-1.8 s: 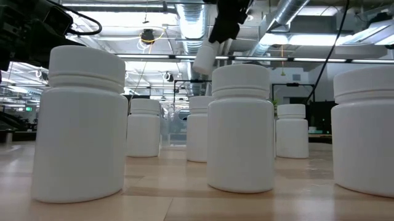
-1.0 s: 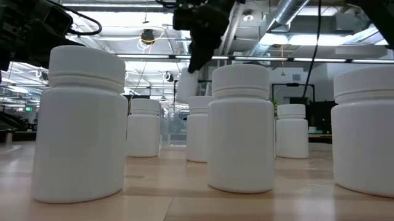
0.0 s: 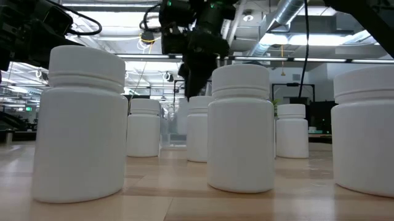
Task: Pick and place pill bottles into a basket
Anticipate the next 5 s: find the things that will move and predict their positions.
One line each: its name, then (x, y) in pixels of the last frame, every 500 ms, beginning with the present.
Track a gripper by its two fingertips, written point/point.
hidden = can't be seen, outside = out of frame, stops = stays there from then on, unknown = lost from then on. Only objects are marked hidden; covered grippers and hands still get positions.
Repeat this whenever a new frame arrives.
white pill bottle: (186, 116) (188, 123) (188, 125) (188, 126) stops
robot's left gripper: (103, 60)/(86, 50) (103, 60)/(86, 51) (103, 60)/(86, 51) (103, 60)/(86, 51) (103, 61)/(86, 51) (103, 67)/(87, 58) (96, 62)/(76, 51) (93, 50)/(69, 38) (95, 51)/(73, 40) stops
robot's right gripper: (191, 102)/(187, 105) (193, 107)/(189, 109) (193, 106)/(189, 108) (193, 106)/(188, 108) (191, 77)/(186, 81) (223, 31)/(220, 38) outside (264, 4)/(259, 13) (304, 68)/(296, 70) (303, 71)/(299, 74) (308, 45)/(302, 57)

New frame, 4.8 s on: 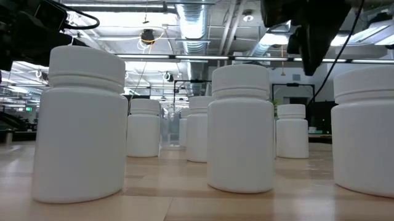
robot's right gripper: (316, 66)/(311, 74) (280, 28)/(280, 40) (285, 54)/(280, 63) (294, 61)/(285, 69) (298, 97)/(287, 98) (299, 97)/(287, 100) (294, 99)/(283, 102) (295, 99)/(283, 103) (307, 114)/(293, 115) (300, 116)/(286, 117) (299, 116)/(287, 117)

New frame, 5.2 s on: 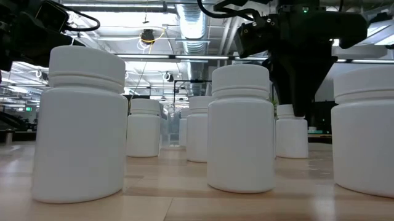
white pill bottle: (291, 131) (281, 115) (270, 99) (257, 91) (244, 85) (230, 79) (222, 77) (215, 71) (204, 72) (188, 95) (181, 106)
robot's right gripper: (298, 116)/(288, 117) (301, 116)/(291, 116) (276, 84)/(269, 87) (254, 65)/(249, 70) (244, 64)/(240, 68) (235, 65)/(232, 69) (227, 64)/(224, 67) (219, 55)/(217, 58) (211, 68)/(208, 70) (193, 84)/(190, 86) (186, 95)/(182, 96)

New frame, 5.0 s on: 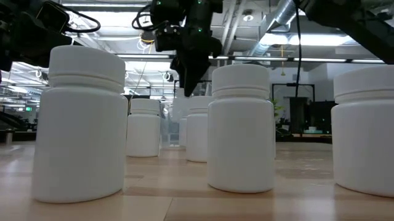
white pill bottle: (181, 106) (173, 104) (175, 104) (174, 104) (175, 110) (177, 115) (178, 116) (178, 117) stops
robot's right gripper: (186, 95)/(182, 96) (180, 93)/(176, 94) (182, 93)/(177, 94) (181, 93)/(176, 94) (182, 98)/(178, 99) (186, 105)/(181, 106) (185, 105)/(180, 107) (184, 105)/(179, 106) (183, 105)/(178, 106) stops

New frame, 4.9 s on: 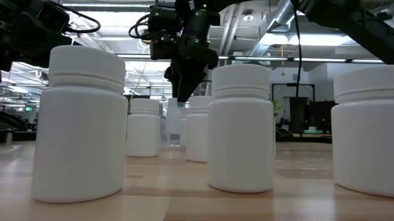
white pill bottle: (175, 116) (175, 124) (175, 127) stops
robot's left gripper: (95, 55)/(73, 43) (95, 55)/(73, 43) (94, 56)/(72, 44) (94, 56)/(72, 44) (94, 56)/(72, 44) (94, 56)/(72, 44) (94, 57)/(72, 45) (94, 56)/(72, 45) (97, 54)/(76, 43) (99, 46)/(79, 33) (98, 47)/(78, 32)
robot's right gripper: (180, 104)/(175, 106) (179, 107)/(174, 108) (181, 120)/(175, 121) (183, 120)/(177, 121) (183, 120)/(177, 121) (184, 122)/(177, 123) (184, 115)/(176, 116) (217, 76)/(209, 82) outside/(230, 9) outside (248, 40)/(247, 51)

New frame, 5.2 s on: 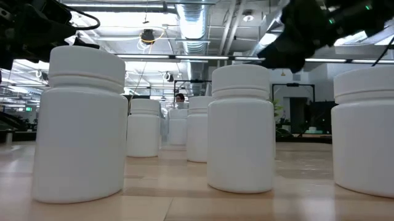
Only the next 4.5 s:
robot's left gripper: (97, 47)/(77, 32) (103, 56)/(86, 45) (120, 71)/(106, 61) (110, 90)/(91, 82) (113, 86)/(91, 78) (109, 88)/(86, 81) (108, 91)/(86, 85) (102, 104)/(77, 99) (102, 108)/(76, 104) (101, 112)/(75, 108)
robot's right gripper: (258, 59)/(258, 68) (264, 77)/(264, 83) (265, 81)/(265, 86) (266, 83)/(266, 87) (282, 76)/(269, 79) (286, 67)/(269, 71) (288, 70)/(271, 75) stops

